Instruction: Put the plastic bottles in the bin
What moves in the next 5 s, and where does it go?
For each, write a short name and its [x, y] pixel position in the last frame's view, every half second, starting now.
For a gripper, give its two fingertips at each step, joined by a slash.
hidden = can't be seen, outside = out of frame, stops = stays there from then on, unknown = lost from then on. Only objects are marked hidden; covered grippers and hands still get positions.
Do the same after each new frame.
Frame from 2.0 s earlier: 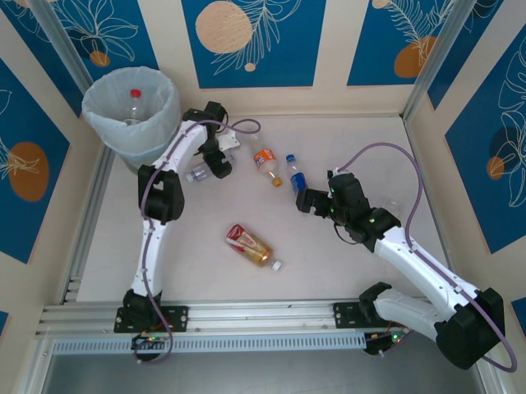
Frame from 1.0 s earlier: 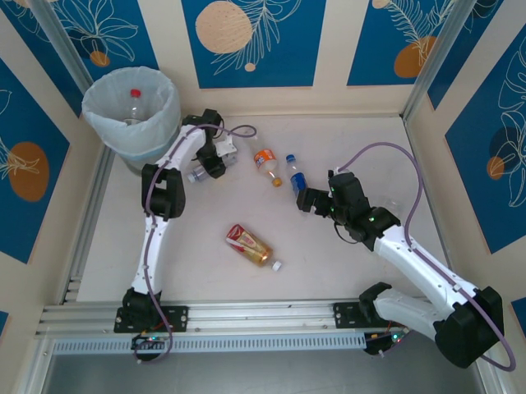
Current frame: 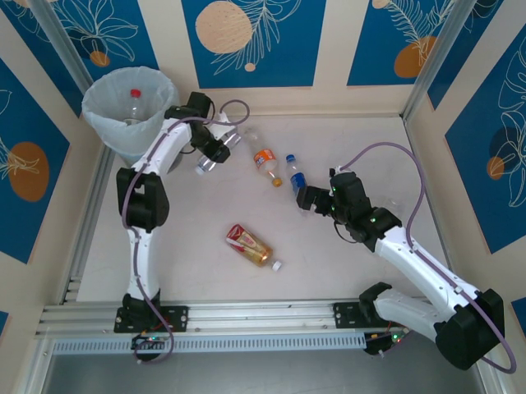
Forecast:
small clear bottle with white cap: [219, 153] [225, 137] [231, 123] [214, 105] [185, 78] [145, 67] [130, 80] [131, 97] [144, 110] stops
robot's left gripper: [219, 152]/[226, 158] [228, 136]/[235, 142] [234, 124]/[242, 129] [213, 103]/[224, 108] [181, 75]/[193, 78] [139, 62]/[153, 63] [125, 77]/[137, 76] [131, 97]/[142, 95] [133, 107]/[160, 98] [136, 101]/[163, 92] [153, 106]/[181, 100]
robot's right gripper: [304, 192]/[332, 197] [297, 190]/[323, 193] [291, 187]/[317, 188] [285, 185]/[310, 183] [285, 185]/[310, 183] [285, 185]/[311, 183] [285, 185]/[310, 183] [285, 185]/[311, 183] [286, 186]/[311, 184] [292, 188]/[320, 188] [316, 189]/[345, 194]

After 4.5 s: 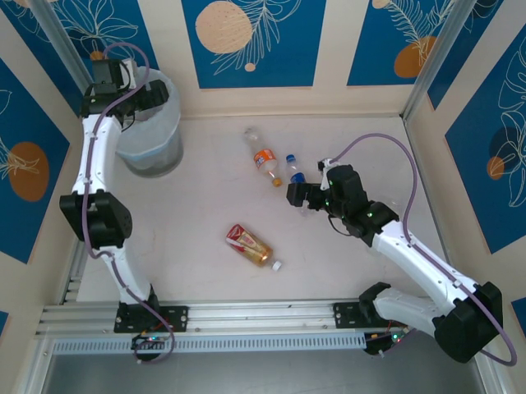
clear bottle with white label: [385, 227] [385, 227] [385, 227] [385, 227] [384, 227] [378, 224] [361, 218] [339, 212] [321, 202] [306, 196] [295, 195]
robot's left gripper: [136, 101]/[163, 92] [154, 106]/[181, 100] [191, 113]/[218, 112] [198, 156]/[223, 152] [198, 163]/[222, 159] [198, 163]/[222, 160] [199, 171]/[223, 167] [214, 176]/[237, 174] [261, 182]/[280, 190] [284, 191]/[302, 202] [290, 189]/[305, 198]
robot's right gripper: [292, 188]/[320, 188] [316, 189]/[346, 194] [360, 193]/[388, 210] [381, 202]/[406, 220] [375, 205]/[401, 219] [376, 209]/[393, 217] [356, 193]/[373, 201] [340, 189]/[356, 199] [326, 168]/[341, 179] [306, 166]/[318, 177] [295, 165]/[308, 175]

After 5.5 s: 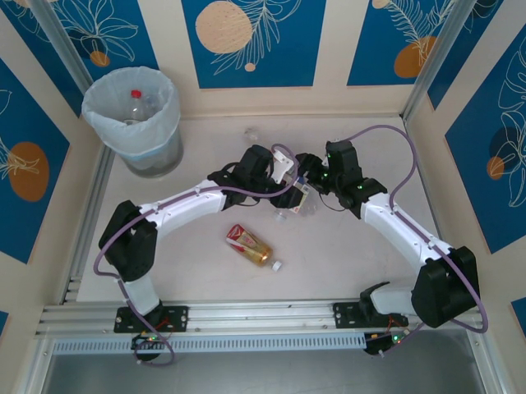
clear bottle with white label: [296, 193] [297, 193] [299, 191] [297, 190] [284, 180] [262, 151] [224, 114] [177, 87] [147, 75] [146, 84] [143, 94]
robot's left gripper: [293, 192]/[303, 198] [294, 191]/[303, 197] [298, 187]/[306, 194] [297, 191]/[304, 198] [282, 183]/[291, 188] [259, 152]/[269, 158] [228, 113]/[239, 118] [171, 76]/[185, 81] [143, 76]/[156, 80] [147, 90]/[159, 95] [146, 96]/[159, 101]
robot's right gripper: [294, 163]/[307, 173] [295, 162]/[310, 174] [300, 158]/[321, 175] [311, 157]/[330, 175] [318, 154]/[336, 169] [306, 157]/[326, 168] [297, 158]/[316, 167] stops

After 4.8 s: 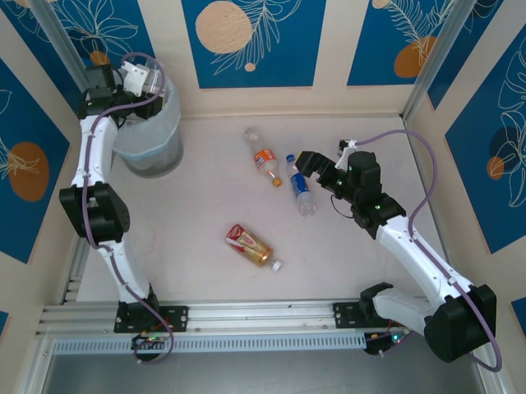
clear bottle with white label: [145, 90] [140, 100] [135, 110] [131, 113] [131, 113] hidden [131, 113] stops
robot's left gripper: [148, 95]/[160, 100] [136, 96]/[156, 103] [130, 94]/[157, 101] [121, 83]/[149, 84] [144, 82]/[174, 80] [159, 111]/[187, 106] [202, 159]/[231, 158] [210, 223]/[239, 220] [209, 257]/[237, 263] [208, 257]/[237, 260] [204, 250]/[233, 248]
robot's right gripper: [299, 157]/[319, 167] [300, 158]/[321, 169] [300, 158]/[321, 169] [307, 159]/[329, 172] [311, 167]/[335, 180] [310, 176]/[335, 187] [310, 180]/[336, 191] [304, 180]/[330, 190] [287, 197]/[313, 201] [272, 213]/[294, 218] [271, 213]/[293, 219]

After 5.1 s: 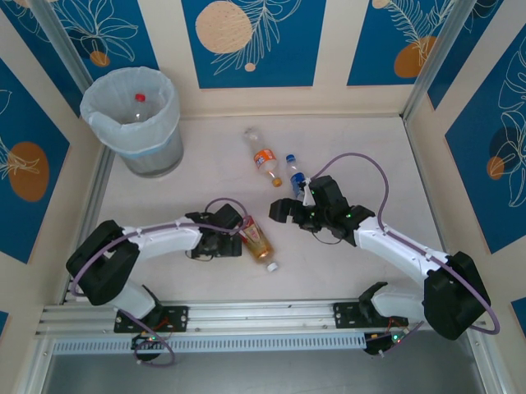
bottle with red and gold label: [257, 242] [263, 240] [262, 241] [261, 241] [259, 241] [258, 239] [254, 228] [243, 204] [224, 172] [194, 131] [163, 90]
robot's left gripper: [204, 250]/[233, 248] [211, 234]/[240, 231] [248, 228]/[276, 232] [240, 238]/[269, 242] [243, 237]/[270, 242] [248, 236]/[267, 240] [248, 226]/[266, 230] [233, 203]/[250, 205] [227, 164]/[243, 166] [211, 115]/[226, 116] [161, 83]/[178, 82]
robot's right gripper: [271, 212]/[293, 219] [286, 205]/[310, 215] [305, 197]/[328, 210] [307, 197]/[329, 211] [305, 198]/[327, 213] [302, 196]/[325, 211] [293, 190]/[315, 201] [276, 181]/[298, 186] [267, 176]/[288, 180] [263, 173]/[284, 175] [272, 171]/[293, 172]

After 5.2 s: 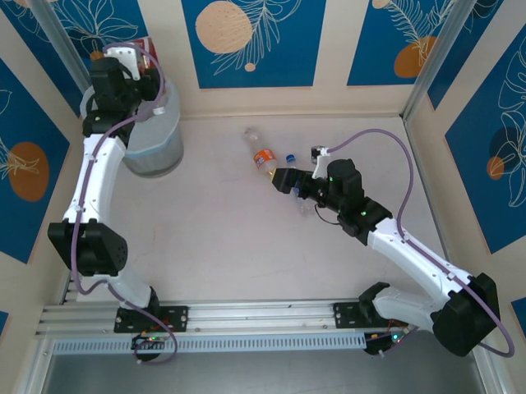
bottle with red and gold label: [151, 74] [135, 64] [130, 81] [127, 102] [127, 109] stops
robot's left gripper: [138, 72]/[156, 71] [116, 56]/[135, 59] [120, 68]/[138, 77] [110, 72]/[138, 89] [104, 65]/[137, 72] [130, 80]/[161, 75] [159, 123]/[179, 109] [164, 136]/[184, 125] [165, 134]/[186, 125] [183, 134]/[204, 129] [216, 144]/[236, 142]
robot's right gripper: [275, 172]/[297, 174] [276, 172]/[298, 174] [279, 174]/[302, 176] [279, 174]/[303, 177] [281, 177]/[306, 181] [301, 185]/[329, 190] [301, 193]/[328, 195] [294, 200]/[318, 201] [295, 204]/[312, 203] [296, 206]/[311, 205] [298, 206]/[313, 206]

